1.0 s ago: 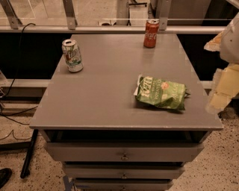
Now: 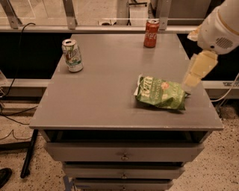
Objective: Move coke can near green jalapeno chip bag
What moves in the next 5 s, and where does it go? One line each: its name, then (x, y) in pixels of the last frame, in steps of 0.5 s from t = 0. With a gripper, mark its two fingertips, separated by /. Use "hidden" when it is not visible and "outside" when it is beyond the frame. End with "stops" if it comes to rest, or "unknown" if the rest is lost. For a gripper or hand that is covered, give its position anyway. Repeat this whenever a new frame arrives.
red coke can: (151, 33) (151, 33) (151, 33) (151, 33) (151, 33) (151, 33) (151, 33) (151, 33) (150, 34) (146, 34) (147, 34)
robot gripper with yellow fingers: (186, 89)/(188, 37) (175, 68)/(187, 25) (171, 56)/(189, 19) (162, 53)/(181, 22) (151, 48)/(168, 24) (143, 45)/(158, 25) (141, 44)/(153, 26) (139, 40)/(151, 24) (138, 36)/(148, 26) (138, 35)/(144, 29) (139, 36)/(145, 29)

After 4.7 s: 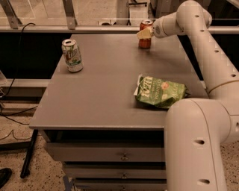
red coke can: (146, 34) (148, 34) (150, 36) (151, 38) (149, 46) (144, 54) (143, 58) (143, 61) stops
robot gripper with yellow fingers: (138, 35)/(143, 29) (140, 36)/(146, 29) (142, 38)/(147, 30) (144, 42)/(149, 32) (141, 50)/(146, 39) (137, 58)/(143, 47) (136, 63)/(142, 51) (137, 66)/(142, 54) (141, 72)/(148, 51) (151, 73)/(162, 44) (168, 62)/(187, 36)

